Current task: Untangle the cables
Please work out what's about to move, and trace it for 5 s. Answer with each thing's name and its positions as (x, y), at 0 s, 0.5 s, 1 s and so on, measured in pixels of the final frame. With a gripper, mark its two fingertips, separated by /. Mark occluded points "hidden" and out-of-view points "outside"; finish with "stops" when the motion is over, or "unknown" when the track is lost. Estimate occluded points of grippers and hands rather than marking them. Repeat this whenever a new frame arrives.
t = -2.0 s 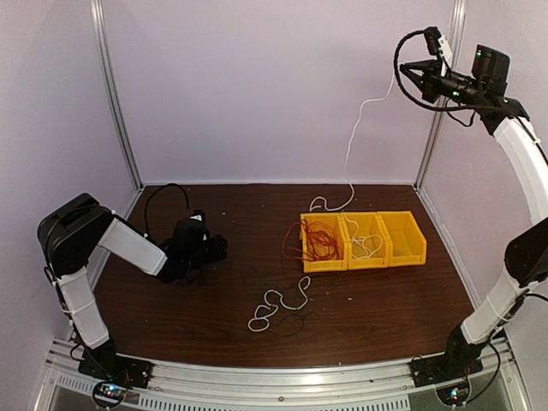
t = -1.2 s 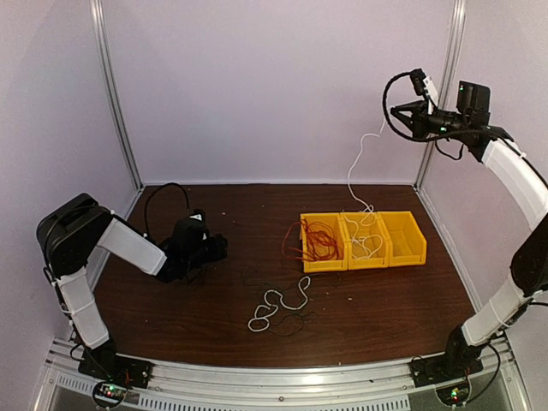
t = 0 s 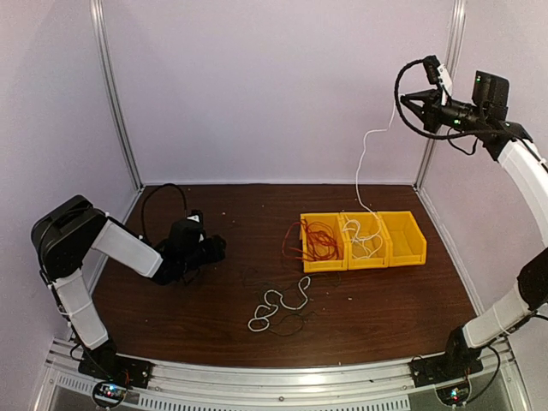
white cable: (365, 182) (358, 216) (353, 231) (355, 234) (358, 236) (360, 238) (361, 238) (361, 238) hidden hidden (361, 238)
white cable: (277, 306) (277, 306) (277, 306) (277, 306) (277, 306) (277, 306) (277, 306) (277, 306) (277, 306) (271, 301) (243, 266)
thin black cable: (283, 310) (283, 310) (283, 310) (283, 310) (283, 310) (283, 310) (283, 310) (283, 310) (283, 310) (277, 309) (248, 278)
thin black cable: (274, 291) (274, 291) (274, 291) (274, 291) (274, 291) (274, 291) (274, 291) (274, 291) (274, 291) (272, 292) (251, 287)
robot's left gripper: (208, 246)/(224, 242) (208, 248)/(225, 244) (208, 249)/(225, 246) (207, 249)/(224, 246) (206, 252)/(223, 249) (205, 253)/(222, 250) (207, 246)/(224, 245) (203, 254)/(220, 253) (200, 258)/(217, 258) (199, 259)/(216, 258) (197, 233)/(211, 238)
robot's right gripper: (401, 99)/(401, 99) (380, 157)/(381, 157) (364, 201)/(364, 201) (389, 182)/(389, 182) (372, 211)/(372, 211) (362, 236)/(362, 235) (361, 213)/(367, 202) (282, 294)/(280, 284) (255, 325)/(252, 314) (245, 319)/(245, 318) (220, 223)/(220, 223)

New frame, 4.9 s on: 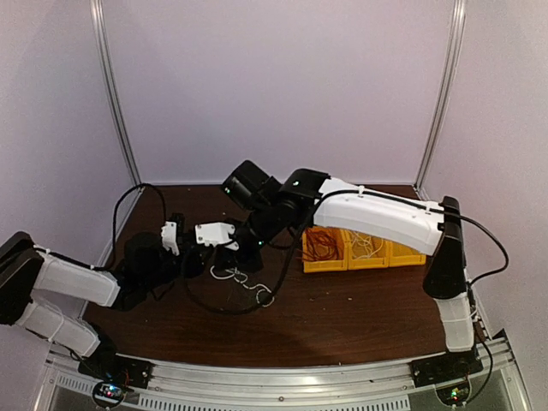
white cable: (241, 282) (247, 221) (248, 212) (265, 191) (292, 162) (290, 167) (284, 171) (280, 160) (316, 126) (346, 154) (370, 202)
thin black cable: (247, 291) (252, 242) (252, 233) (268, 217) (293, 197) (292, 202) (289, 205) (264, 207) (247, 259) stops
thin black cable: (250, 291) (253, 274) (253, 274) (269, 271) (292, 266) (294, 268) (293, 269) (280, 265) (255, 268) stops
robot's left gripper: (198, 246)/(213, 249) (231, 233)/(243, 247) (256, 238)/(256, 239) (246, 249)/(246, 249) (232, 238)/(247, 249) (264, 215)/(279, 229) (287, 218)/(292, 223) (243, 239)/(243, 239) (215, 271)/(215, 271) (199, 264)/(216, 263) (193, 250)/(211, 249)
robot's right gripper: (218, 267)/(218, 266) (234, 192)/(234, 192) (235, 189)/(235, 189) (279, 85)/(279, 85) (286, 98)/(286, 97) (276, 114)/(277, 114) (272, 119)/(272, 119) (282, 101)/(282, 101) (311, 75)/(311, 75) (348, 107)/(348, 106) (362, 161)/(363, 161)

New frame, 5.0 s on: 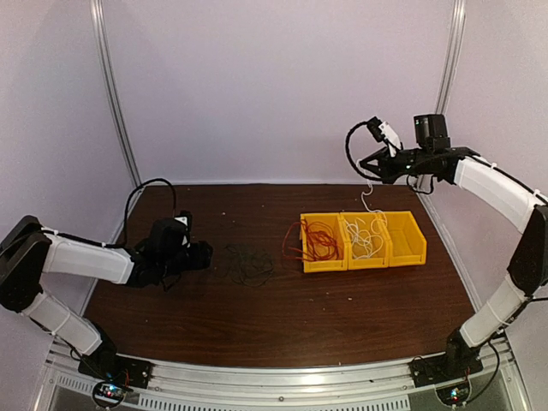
white cable: (372, 205) (367, 216) (363, 232) (364, 236) stops
thin black cable: (247, 263) (247, 263) (247, 263) (247, 263) (247, 263) (247, 263) (247, 260) (241, 232) (243, 156) (340, 150) (388, 178)
thin black cable: (253, 269) (253, 269) (253, 269) (253, 269) (253, 269) (253, 269) (254, 269) (252, 272) (240, 283) stops
robot's left gripper: (193, 251)/(211, 249) (193, 255)/(212, 254) (193, 254)/(212, 253) (195, 253)/(214, 252) (204, 256)/(221, 256) (203, 256)/(219, 256) (203, 258)/(219, 257) (230, 245)/(243, 245) (247, 243)/(257, 242) (242, 238)/(253, 236) (235, 231)/(248, 230)
robot's right gripper: (361, 164)/(362, 163) (358, 175)/(358, 175) (357, 215)/(357, 215) (360, 221)/(368, 214) (300, 227)/(305, 214) (241, 252)/(247, 244) (238, 255)/(238, 255) (229, 199)/(229, 198) (278, 93)/(278, 93) (365, 111)/(365, 111) (411, 141)/(411, 141)

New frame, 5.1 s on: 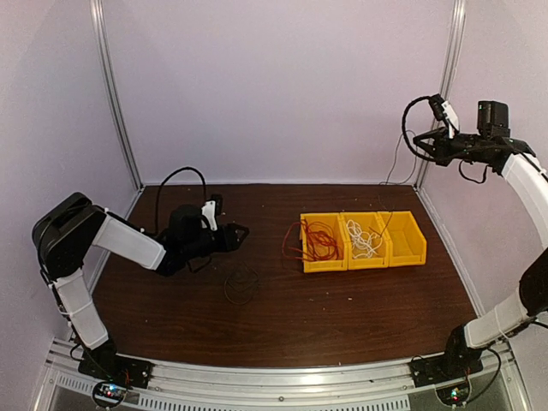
thin black cable: (395, 182) (407, 177) (412, 189) (404, 222) (401, 233) (401, 235) (404, 237) stops
thin black cable: (241, 284) (241, 284) (241, 284) (241, 284) (241, 284) (241, 284) (241, 284) (241, 284) (241, 284) (241, 284) (245, 272)
robot's left gripper: (235, 232)/(248, 231) (233, 233)/(246, 232) (232, 233)/(245, 232) (232, 233)/(245, 232) (232, 233)/(245, 232) (221, 226)/(236, 225) (211, 232)/(227, 231) (193, 239)/(209, 236) (194, 257)/(209, 255) (205, 266)/(217, 264) (211, 272)/(217, 271)
robot's right gripper: (414, 140)/(414, 140) (428, 135)/(429, 135) (434, 147)/(435, 147) (417, 205)/(417, 205) (407, 230)/(407, 230) (405, 227)/(412, 223) (358, 212)/(366, 201) (277, 256)/(278, 243) (266, 294)/(264, 281) (257, 289)/(257, 287) (252, 242)/(252, 242)

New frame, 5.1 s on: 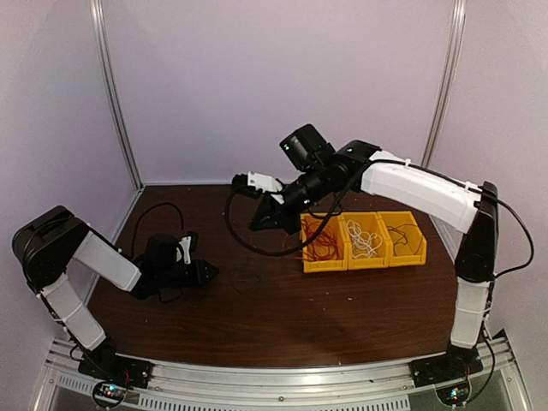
thin black cable: (246, 270) (281, 204) (345, 143) (414, 135) (416, 140) (417, 145) (417, 160) (405, 182) (412, 186) (412, 211) (416, 212)
robot's left gripper: (211, 272)/(218, 271) (199, 250)/(221, 248) (201, 259)/(223, 257) (205, 250)/(226, 247) stops
robot's right gripper: (252, 229)/(252, 229) (313, 133)/(313, 133) (402, 46)/(402, 46) (434, 45)/(434, 45) (439, 90)/(439, 90) (448, 60)/(448, 60) (442, 76)/(442, 76) (439, 105)/(439, 105) (456, 111)/(456, 110) (457, 151)/(458, 151) (462, 161)/(463, 161)

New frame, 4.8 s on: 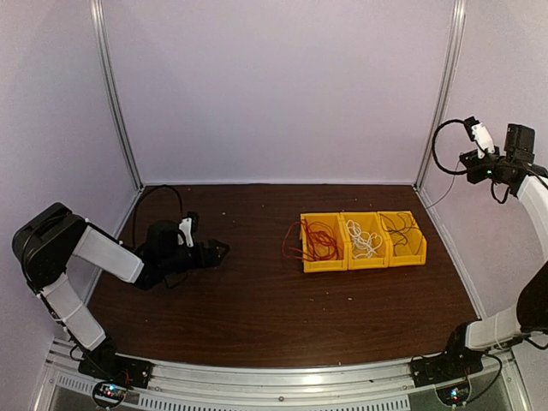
thin black cable: (414, 212) (420, 211) (411, 222) (404, 231) (402, 237) (403, 238) (403, 238) (403, 238) (403, 238) (406, 238) (411, 237)
red cable: (316, 242) (316, 242) (316, 242) (316, 242) (316, 242) (316, 242) (316, 242) (316, 242) (316, 242) (321, 240) (329, 238)
robot's left gripper: (207, 251)/(228, 248) (207, 250)/(229, 247) (207, 250)/(229, 247) (207, 250)/(229, 248) (207, 251)/(229, 248) (209, 252)/(230, 250) (239, 257)/(252, 252) (271, 248)/(279, 242) (288, 249)/(288, 249) (311, 226)/(311, 226) (318, 222)/(318, 222)
robot's right gripper: (461, 158)/(461, 158) (478, 160)/(479, 160) (442, 176)/(442, 176) (404, 212)/(404, 212) (390, 228)/(390, 228) (401, 220)/(407, 216) (357, 226)/(364, 216) (354, 224)/(361, 214) (369, 219)/(377, 209) (372, 220)/(380, 210) (343, 221)/(353, 212)

